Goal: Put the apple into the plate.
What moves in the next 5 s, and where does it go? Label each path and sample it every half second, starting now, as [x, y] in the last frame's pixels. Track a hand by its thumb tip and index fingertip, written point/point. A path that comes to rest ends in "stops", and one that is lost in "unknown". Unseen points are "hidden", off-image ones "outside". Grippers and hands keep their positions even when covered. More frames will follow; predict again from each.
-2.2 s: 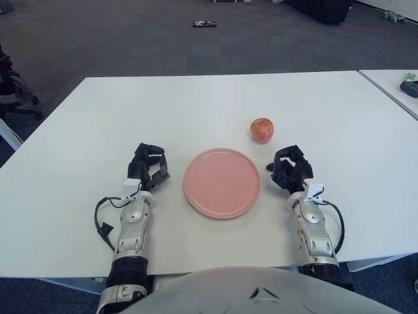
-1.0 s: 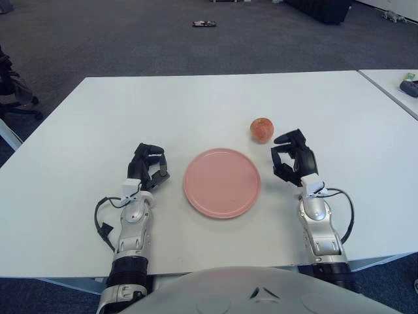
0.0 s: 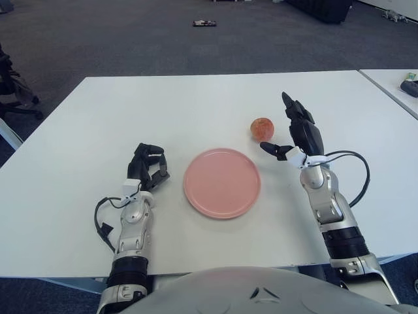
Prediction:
red apple: [262, 130] [262, 130] [262, 130] [262, 130] [262, 130] [262, 128] [262, 128] [259, 129] [253, 131] [247, 131] [243, 126]
hand on the right: [260, 144]/[283, 92] [257, 135]/[275, 83] [258, 137]/[271, 90] [258, 138]/[268, 96] [258, 139]/[264, 103] [261, 144]/[267, 110] [262, 146]/[269, 112] [260, 146]/[265, 113] [257, 147]/[259, 113] [254, 146]/[254, 109] [252, 135]/[256, 94]

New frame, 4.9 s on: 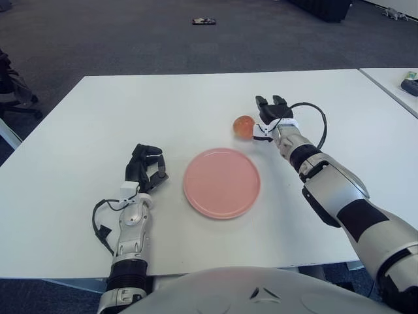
red apple: [244, 127] [240, 122] [236, 120] [240, 122] [243, 127] [246, 131] [244, 130] [248, 128] [255, 126] stops
hand on the left: [161, 156]/[162, 152] [161, 156]/[161, 152] [161, 156]/[161, 151] [161, 156]/[161, 151] [160, 156]/[161, 151] [158, 156]/[159, 152] [156, 157]/[157, 152] [154, 158]/[155, 153] stops
hand on the right: [253, 137]/[257, 97] [249, 128]/[255, 84] [243, 124]/[250, 81] [237, 129]/[238, 86] [234, 138]/[233, 97] [232, 143]/[230, 103] [232, 147]/[233, 110] [235, 137]/[244, 108] [245, 132]/[259, 110] [246, 132]/[260, 110] [246, 135]/[257, 109]

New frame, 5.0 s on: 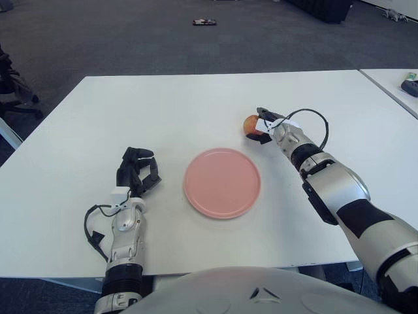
red apple: [255, 127] [253, 127] [252, 127] [250, 128] [250, 129] [250, 131] [249, 132] [247, 132] [244, 133] [240, 132] [231, 131]
hand on the right: [246, 135]/[257, 109] [248, 138]/[254, 110] [251, 141]/[251, 110] [254, 144]/[248, 111] [255, 145]/[248, 112] [255, 146]/[248, 113] [253, 146]/[248, 113] [252, 146]/[246, 113] [250, 145]/[243, 115] [246, 144]/[244, 117] [236, 139]/[239, 120]

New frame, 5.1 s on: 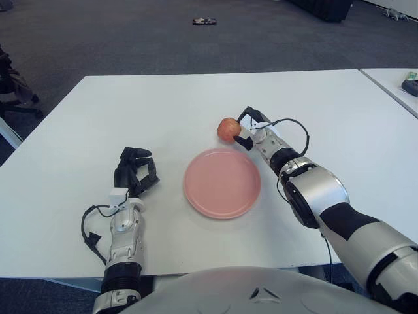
red apple: [229, 130] [224, 132] [224, 132] [223, 132] [212, 136] [201, 140] [192, 144] [185, 150] [180, 154] stops
hand on the right: [234, 137]/[238, 121] [233, 132]/[236, 125] [229, 126]/[233, 123] [224, 122]/[227, 117] [218, 124]/[221, 108] [212, 126]/[215, 98] [208, 130]/[210, 94] [207, 135]/[207, 97] [210, 130]/[215, 98] [224, 119]/[232, 96] [241, 125]/[249, 110]

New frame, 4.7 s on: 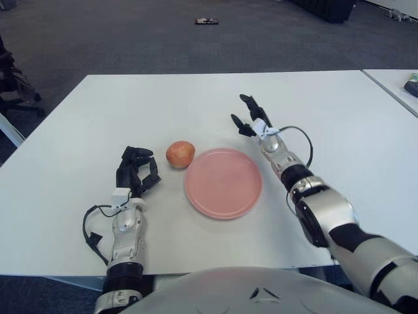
hand on the left: [152, 158]/[153, 153] [156, 157]/[156, 152] [161, 156]/[160, 151] [155, 149]/[154, 144] [150, 143]/[149, 137] [157, 139]/[150, 106] [162, 143]/[155, 90] [171, 144]/[175, 91] [178, 152]/[193, 101] [184, 161]/[208, 114] [184, 166]/[213, 124]
hand on the right: [231, 114]/[240, 96] [247, 133]/[255, 120] [263, 151]/[271, 145] [267, 157]/[276, 153] [269, 163]/[281, 161] [269, 163]/[280, 161] [270, 164]/[281, 161] [270, 164]/[281, 160] stops

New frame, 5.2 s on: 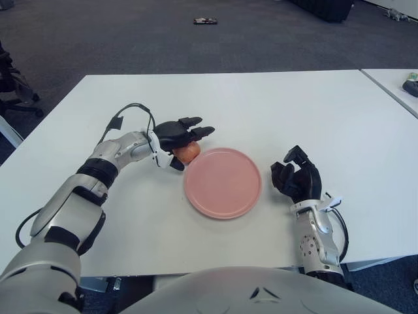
red apple: [187, 150] [187, 145] [182, 140] [179, 139] [177, 138] [176, 137] [175, 137] [176, 137] [176, 136] [177, 135] [178, 131]
hand on the left: [184, 169]/[214, 129] [182, 164]/[211, 125] [178, 157]/[202, 119] [176, 155]/[197, 118] [175, 152]/[193, 117] [173, 151]/[188, 125] [174, 151]/[184, 128] [176, 150]/[184, 128] [179, 149]/[184, 127] [181, 148]/[185, 126] [184, 144]/[187, 120]
hand on the right: [274, 165]/[284, 162] [275, 164]/[286, 161] [277, 164]/[289, 160] [278, 163]/[291, 160] [278, 162]/[293, 160] [280, 162]/[297, 160] [281, 162]/[299, 160] [282, 162]/[300, 160] stops

